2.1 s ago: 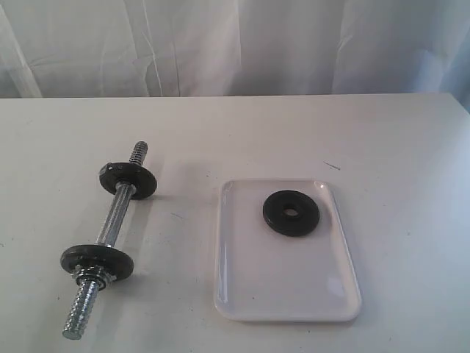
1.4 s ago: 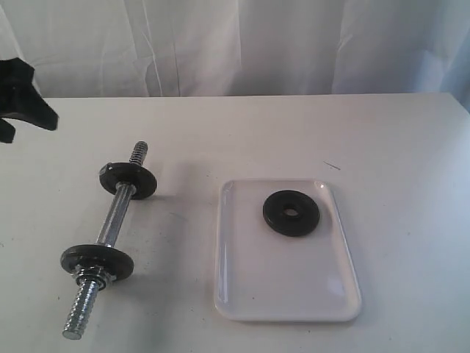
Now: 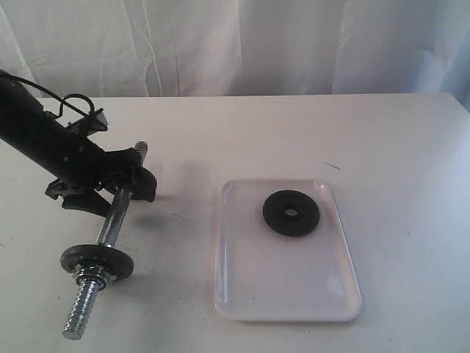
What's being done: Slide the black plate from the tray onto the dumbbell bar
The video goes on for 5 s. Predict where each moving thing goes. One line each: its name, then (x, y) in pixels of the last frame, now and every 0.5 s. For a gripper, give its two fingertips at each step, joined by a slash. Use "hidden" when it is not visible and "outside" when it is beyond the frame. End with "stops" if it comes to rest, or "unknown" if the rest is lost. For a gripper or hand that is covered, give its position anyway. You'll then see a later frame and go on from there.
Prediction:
dumbbell bar with plates: (112, 221) (112, 221) (121, 221) (131, 221) (144, 220) (144, 220) (138, 222) (121, 223) (115, 224) (115, 237) (107, 263)
robot's left gripper: (110, 215)/(155, 196) (120, 223)/(166, 204) (130, 221)/(174, 202) (143, 219)/(162, 210) (150, 223)/(168, 213) (154, 223)/(172, 213) (153, 238)/(172, 227) (145, 228)/(162, 224) (135, 217)/(151, 217) (138, 231)/(151, 235) (132, 259)/(142, 267)

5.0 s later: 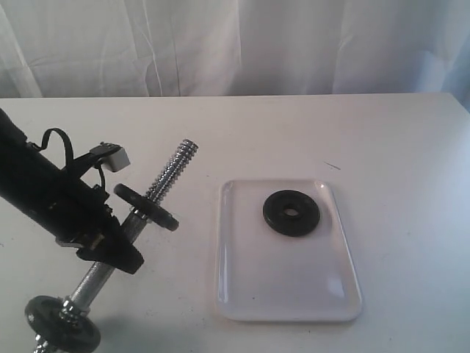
dumbbell bar with plates: (107, 263) (100, 257) (95, 266) stops
robot's left gripper: (132, 259)/(142, 267) (126, 251)/(135, 261) (122, 263)/(130, 274) (122, 263)/(130, 274) (122, 262)/(131, 273) (122, 262)/(131, 273) (122, 260)/(131, 270) stops
robot's right gripper: outside outside outside outside outside outside outside (346, 103)/(361, 100) (259, 144)/(314, 134) (262, 197)/(310, 175) (254, 217)/(299, 189)

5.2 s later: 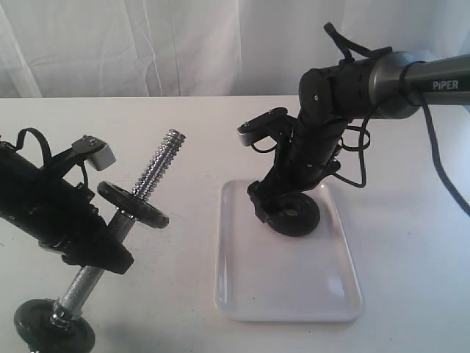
dumbbell bar with plates: (96, 263) (96, 263) (96, 263) (96, 263) (96, 263) (96, 263) (96, 263) (93, 266) (90, 268) stops
black weight plate: (291, 213) (291, 213) (291, 213) (291, 215) (291, 216) (292, 224) (267, 178) (234, 137) (227, 134) (227, 150) (224, 136)
robot's left gripper: (121, 258)/(131, 267) (121, 257)/(131, 267) (121, 257)/(131, 266) (121, 257)/(131, 266) (121, 257)/(131, 266) (121, 257)/(131, 266) (121, 258)/(131, 267) (116, 262)/(125, 273) (114, 266)/(122, 278) (113, 269)/(121, 282) (114, 273)/(120, 287)
robot's right gripper: (262, 219)/(306, 189) (264, 225)/(307, 195) (264, 228)/(308, 199) (268, 235)/(312, 205) (270, 234)/(312, 208) (267, 237)/(313, 216) (238, 181)/(289, 184) (194, 107)/(236, 144) (200, 113)/(246, 149) (200, 128)/(245, 167) (197, 113)/(242, 154)

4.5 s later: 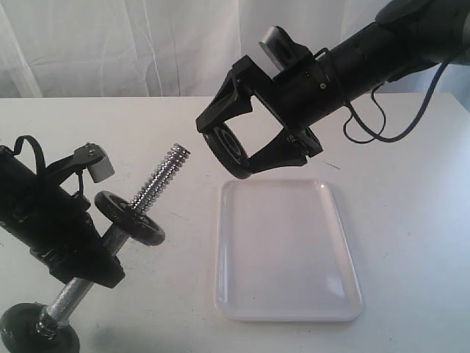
black weight plate: (227, 150) (224, 136) (208, 146) (197, 154) (190, 160) (182, 170) (179, 176) (176, 180) (175, 182) (175, 182) (166, 182)
robot's left gripper: (113, 269)/(121, 282) (114, 273)/(120, 287) (115, 274)/(120, 289) (116, 275)/(120, 291) (115, 276)/(119, 291) (114, 277)/(117, 293) stops
robot's right gripper: (200, 128)/(245, 167) (197, 113)/(242, 154) (174, 125)/(224, 163) (166, 137)/(217, 173) (161, 135)/(211, 171) (143, 150)/(196, 183) (143, 156)/(197, 187) (137, 164)/(193, 192) (137, 164)/(193, 192) (138, 165)/(193, 192) (133, 159)/(188, 189)

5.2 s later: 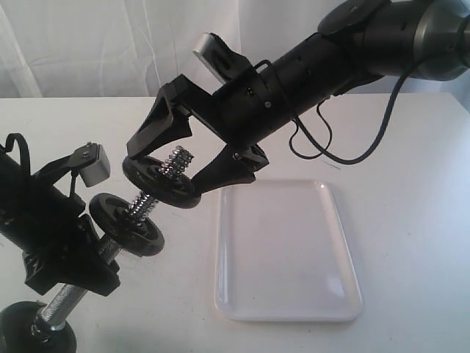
dumbbell bar with plates: (84, 272) (87, 271) (57, 285) (87, 265) (115, 247) (130, 235) (158, 231) (174, 229) (182, 229) (189, 228) (191, 228)
black weight plate: (162, 182) (161, 190) (115, 249) (144, 215) (157, 191) (155, 178) (171, 178) (182, 178) (188, 179) (195, 179) (197, 179)
robot's left gripper: (113, 277)/(116, 293) (114, 275)/(117, 291) (77, 288)/(75, 309) (109, 257)/(118, 271) (138, 236)/(153, 238) (146, 225)/(162, 221) (175, 210)/(192, 201) (192, 222)/(209, 213) (197, 222)/(214, 212) stops
robot's right gripper: (127, 152)/(187, 187) (136, 165)/(194, 188) (173, 147)/(225, 172) (187, 159)/(239, 176) (242, 150)/(247, 150) (248, 134)/(250, 134) (248, 133)/(250, 134) (252, 136)/(254, 136) stops

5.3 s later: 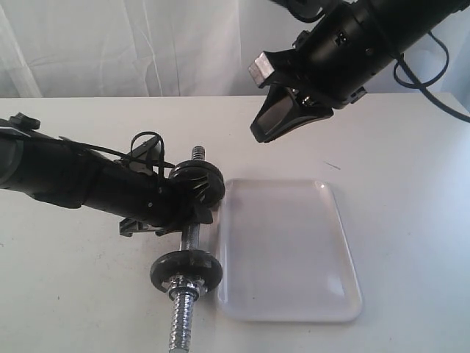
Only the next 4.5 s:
dumbbell bar with plates: (191, 229) (193, 230) (194, 232) (203, 228) (210, 223) (195, 222) (183, 221) (170, 219) stops
black weight plate: (197, 179) (198, 181) (200, 182) (208, 180) (216, 177) (203, 176) (192, 175) (181, 175) stops
white plastic tray: (285, 251) (285, 251) (285, 251) (295, 251) (309, 252) stops
robot's left gripper: (198, 223)/(215, 212) (200, 224)/(217, 214) (201, 226)/(218, 215) (206, 214)/(228, 199) (215, 207)/(236, 190) (215, 203)/(221, 199) (199, 171)/(202, 170) (164, 204)/(166, 203) (166, 206)/(169, 206) (161, 167)/(163, 167)
robot's right gripper: (254, 136)/(256, 136) (256, 137)/(258, 137) (261, 139)/(262, 139) (261, 139)/(262, 139) (261, 139)/(262, 139) (262, 140)/(264, 140) (265, 141)/(266, 141) (268, 142)/(269, 142) (268, 142)/(270, 142) (272, 127)/(274, 127)

